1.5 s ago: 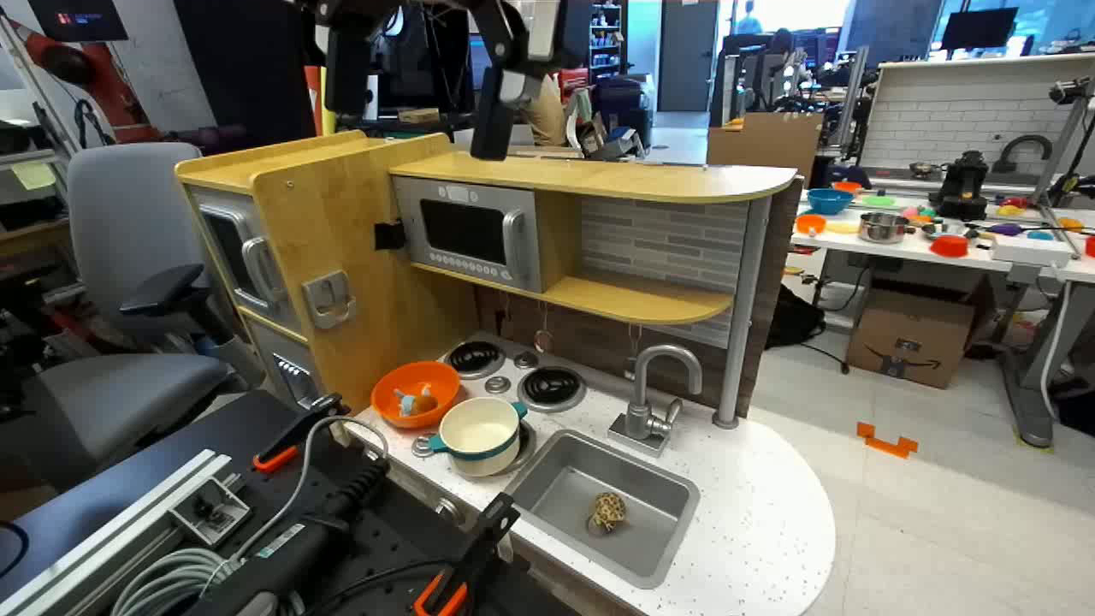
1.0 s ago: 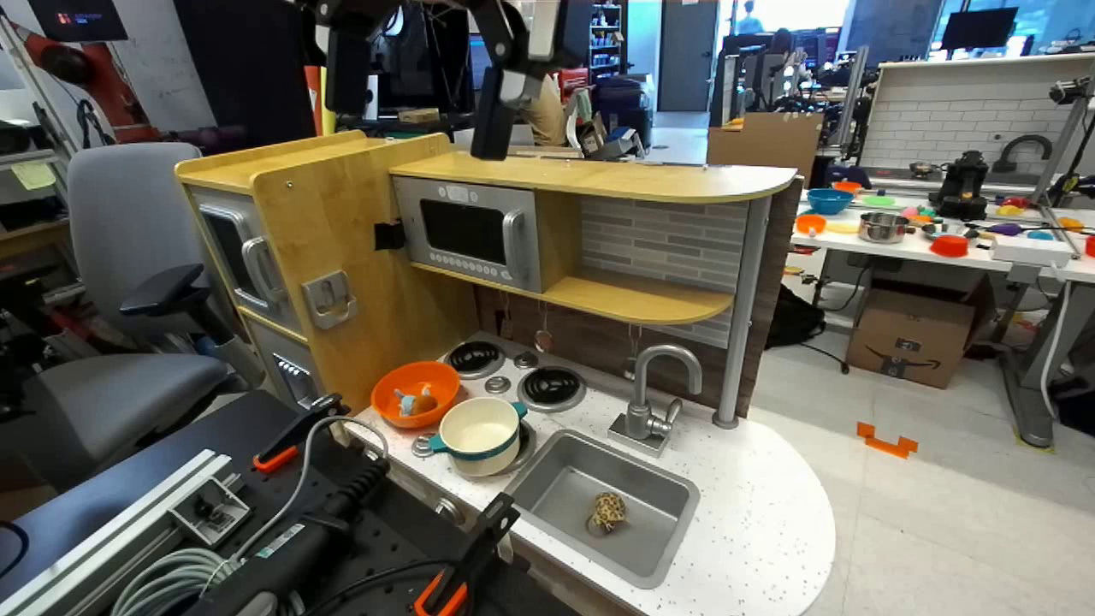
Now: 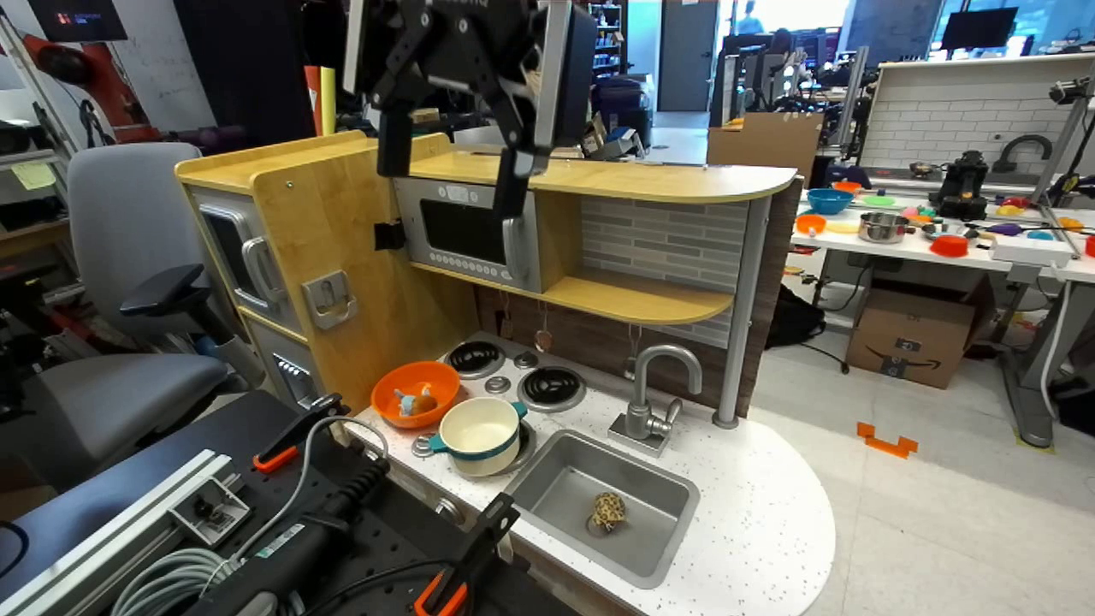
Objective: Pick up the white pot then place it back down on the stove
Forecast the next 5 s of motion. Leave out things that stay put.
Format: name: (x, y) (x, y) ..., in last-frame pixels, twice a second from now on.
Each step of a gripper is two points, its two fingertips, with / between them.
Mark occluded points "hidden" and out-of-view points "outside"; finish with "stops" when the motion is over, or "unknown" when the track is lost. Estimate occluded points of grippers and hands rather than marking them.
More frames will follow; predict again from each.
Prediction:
white pot with teal handles: (481, 436) (481, 436) (481, 436) (481, 436) (481, 436) (481, 436) (481, 436) (481, 436) (480, 430) (474, 412) (455, 417)
gripper: (507, 215)/(400, 178) (537, 320)/(455, 291) (541, 380)/(471, 356) (549, 396)/(490, 375) (535, 413)/(487, 393) (538, 437)/(494, 417) (532, 452)/(489, 433) (530, 455)/(493, 439) (519, 453)/(507, 448) (513, 410)/(510, 409) (496, 414)/(493, 414)

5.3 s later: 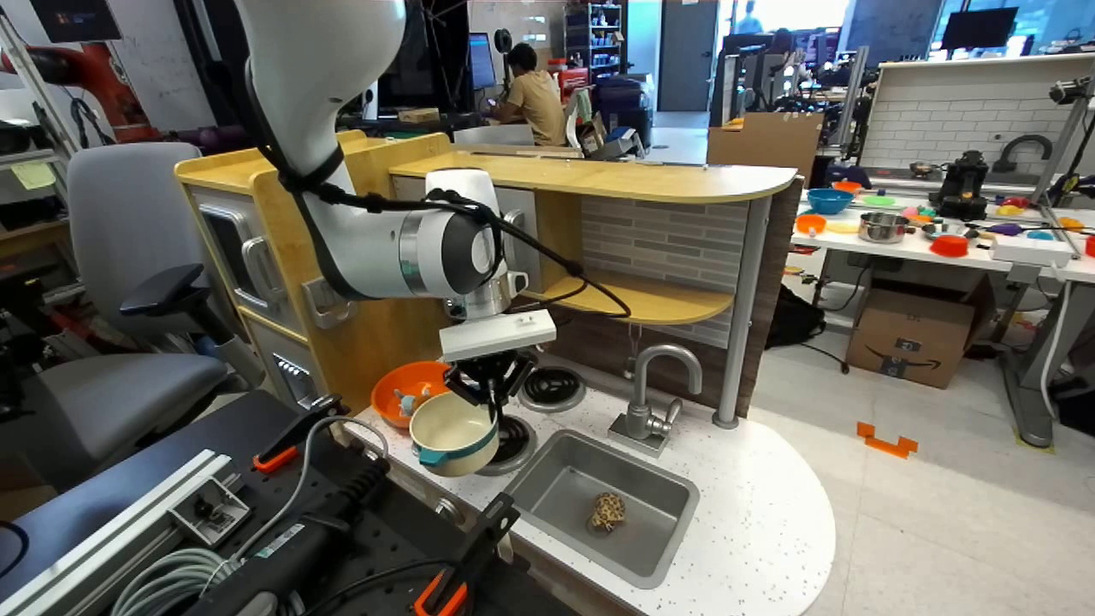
white pot with teal handles: (455, 433) (487, 441) (496, 455) (499, 462) (492, 454) (486, 445) (485, 437) (484, 429) stops
gripper: (499, 419)/(496, 420) (524, 413)/(522, 415) (537, 424)/(535, 426) (536, 435)/(533, 437) (536, 434)/(532, 435) (524, 431)/(521, 432) (522, 419)/(518, 419) (532, 420)/(516, 423) (559, 403)/(514, 414) (572, 415)/(514, 428) (563, 395)/(497, 397)

